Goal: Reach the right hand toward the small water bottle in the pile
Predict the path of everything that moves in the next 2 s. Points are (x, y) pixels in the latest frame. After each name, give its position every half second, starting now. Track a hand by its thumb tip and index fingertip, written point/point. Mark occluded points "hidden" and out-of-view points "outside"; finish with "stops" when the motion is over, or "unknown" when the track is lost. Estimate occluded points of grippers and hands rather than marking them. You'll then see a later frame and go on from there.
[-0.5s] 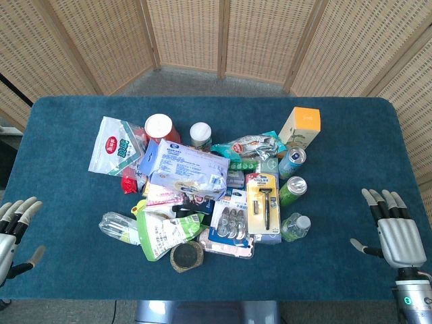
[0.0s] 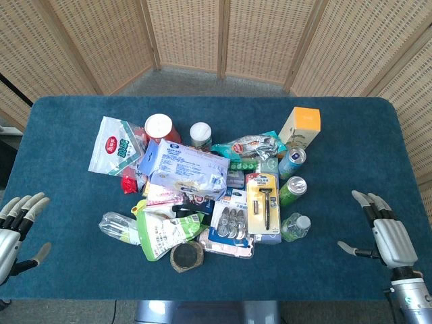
small clear water bottle: (295, 227) (295, 227) (295, 227) (294, 227) (306, 227)
left hand: (49, 244)/(48, 199) (54, 246)/(55, 200) (45, 250)/(44, 204) (33, 255)/(29, 208) (23, 257)/(18, 211)
right hand: (339, 242)/(353, 192) (310, 252)/(315, 200) (302, 252)/(304, 202) (289, 251)/(290, 202) (300, 234)/(302, 215)

